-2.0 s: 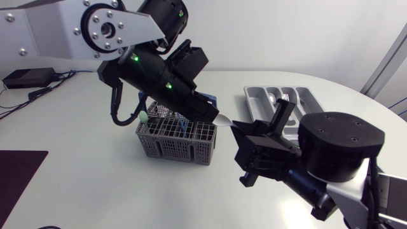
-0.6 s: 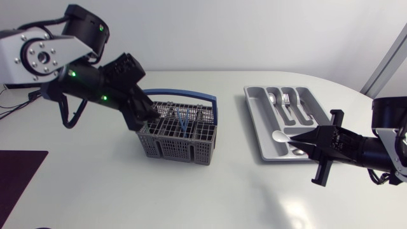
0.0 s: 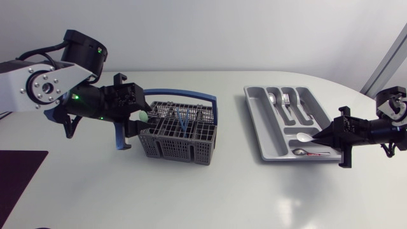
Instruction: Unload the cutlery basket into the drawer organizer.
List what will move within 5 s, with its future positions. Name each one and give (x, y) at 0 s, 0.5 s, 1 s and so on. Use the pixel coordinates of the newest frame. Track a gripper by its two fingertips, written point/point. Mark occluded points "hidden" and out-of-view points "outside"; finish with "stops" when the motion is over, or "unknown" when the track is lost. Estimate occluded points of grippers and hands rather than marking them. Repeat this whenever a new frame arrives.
white plastic spoon: (317, 140) (314, 150) (320, 151) (320, 151) (320, 151) (320, 151) (320, 151) (320, 151) (320, 151) hidden hidden
metal teaspoon: (160, 125) (160, 125) (160, 125) (160, 125) (160, 125) (160, 125) (160, 125) (159, 125) (155, 118) (166, 111) (180, 105)
robot's left gripper: (151, 115)/(153, 132) (148, 112)/(149, 129) (151, 111)/(151, 128) (154, 115)/(155, 130) (154, 118)/(155, 128) (155, 122)/(155, 124) (155, 121)/(155, 121) (151, 111)/(151, 111) (143, 103)/(143, 103) (134, 88)/(134, 88) (166, 97)/(166, 97)
robot's right gripper: (310, 143)/(311, 141) (309, 153)/(309, 149) (313, 155)/(313, 138) (310, 166)/(312, 138) (310, 169)/(312, 141) (309, 170)/(311, 142) (309, 171)/(311, 142) (308, 173)/(310, 145) (308, 172)/(310, 143) (295, 153)/(306, 121) (250, 137)/(271, 106)

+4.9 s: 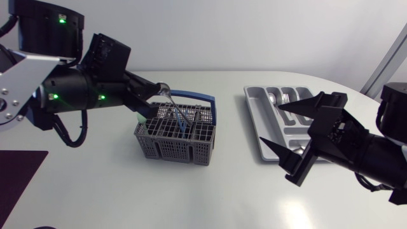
metal teaspoon: (176, 105) (196, 105) (205, 106) (213, 107) (214, 108) (214, 108) (216, 113) (234, 124) (275, 135) (306, 147) (314, 149)
robot's left gripper: (160, 94)/(160, 94) (180, 97)/(180, 97) (197, 100)/(197, 100) (198, 99)/(198, 99) (198, 100)/(198, 100) (198, 101)/(198, 101) (198, 102)/(199, 102) (184, 80)/(200, 81) (143, 65)/(159, 72) (130, 92)/(141, 106) (130, 102)/(138, 116)
robot's right gripper: (259, 140)/(279, 108) (225, 132)/(246, 106) (208, 120)/(226, 99) (209, 111)/(219, 99) (209, 109)/(214, 102) (211, 107)/(211, 106) (211, 106)/(211, 106) (214, 119)/(214, 119) (265, 130)/(265, 130) (298, 151)/(298, 151) (312, 146)/(312, 146)

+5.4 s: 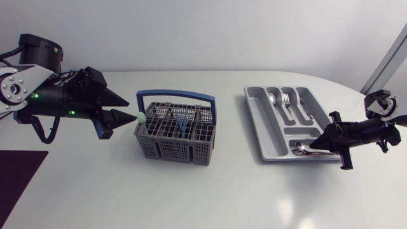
mint green spoon: (146, 129) (146, 129) (146, 129) (146, 129) (146, 129) (146, 126) (141, 116) (133, 104) (126, 93) (158, 101) (200, 141)
robot's left gripper: (130, 109)/(137, 124) (135, 119)/(142, 132) (136, 115)/(143, 121) (137, 120)/(143, 124) (140, 120)/(144, 123) (144, 121)/(145, 121) (137, 108)/(137, 108) (130, 101)/(130, 101) (121, 85)/(121, 85) (151, 99)/(151, 99) (192, 139)/(192, 139)
robot's right gripper: (310, 150)/(310, 148) (312, 157)/(311, 139) (312, 164)/(311, 137) (313, 165)/(313, 136) (312, 166)/(312, 136) (311, 165)/(310, 136) (309, 168)/(309, 138) (310, 169)/(309, 139) (308, 169)/(308, 138) (283, 177)/(282, 138) (252, 189)/(248, 144)

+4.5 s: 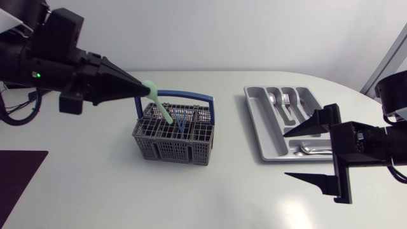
mint green spoon: (158, 101) (200, 141) (215, 143) (222, 144) (233, 144) (247, 144) (271, 139) (301, 131) (318, 127) (323, 129) (327, 132)
robot's left gripper: (151, 99)/(151, 99) (192, 139)/(192, 139) (209, 142)/(209, 142) (216, 139)/(216, 139) (218, 140)/(218, 140) (214, 105)/(211, 122) (163, 89)/(176, 112) (154, 104)/(172, 129) (160, 108)/(177, 131) (169, 114)/(182, 131) (182, 119)/(188, 127)
robot's right gripper: (283, 177)/(282, 138) (252, 189)/(248, 144) (230, 170)/(229, 140) (221, 157)/(221, 143) (220, 150)/(220, 147) (228, 155)/(228, 155) (280, 136)/(280, 136) (304, 128)/(304, 128) (315, 127)/(315, 127) (319, 129)/(319, 129) (324, 132)/(324, 132)

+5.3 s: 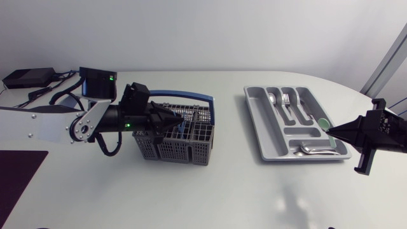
mint green spoon: (328, 133) (330, 133) (328, 139) (325, 145) (320, 151) (315, 152) stops
blue chopstick: (180, 128) (180, 130) (177, 122) (174, 113) (165, 87) (162, 77) (174, 73) (198, 84) (220, 95) (227, 97) (231, 101)
robot's left gripper: (182, 121)/(184, 125) (183, 123)/(183, 123) (181, 108)/(181, 108) (175, 94)/(175, 94) (167, 71)/(167, 71) (164, 62)/(164, 63) (170, 54)/(171, 55) (207, 67)/(207, 67) (224, 78)/(224, 78) (229, 78)/(229, 78) (230, 80)/(230, 80)
robot's right gripper: (325, 134)/(325, 134) (327, 134)/(327, 134) (323, 143)/(323, 143) (320, 143)/(320, 143) (316, 152)/(316, 152) (317, 155)/(317, 151) (315, 161)/(321, 134) (277, 145)/(285, 112) (240, 132)/(245, 107) (228, 112)/(231, 103) (221, 111)/(222, 110)

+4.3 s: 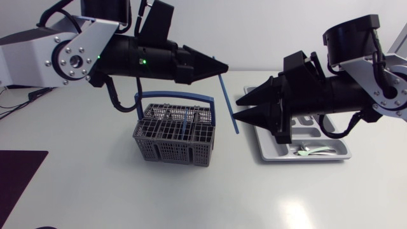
blue chopstick: (226, 95) (230, 99) (234, 103) (248, 104) (267, 106) (264, 114) (260, 121) (262, 124) stops
robot's left gripper: (228, 75)/(228, 76) (230, 80)/(230, 81) (221, 68)/(224, 70) (169, 36)/(181, 35) (172, 87)/(187, 105) (170, 100)/(184, 120) (172, 106)/(188, 128) (173, 109)/(189, 131) (171, 118)/(186, 135) (178, 118)/(190, 130) (184, 122)/(187, 125)
robot's right gripper: (231, 118)/(235, 104) (223, 113)/(224, 110) (221, 111)/(221, 110) (252, 112)/(252, 111) (265, 109)/(265, 109) (262, 114)/(262, 114) (259, 123)/(265, 123) (259, 114)/(279, 115) (270, 110)/(291, 112) (275, 110)/(297, 112) (277, 111)/(299, 113)

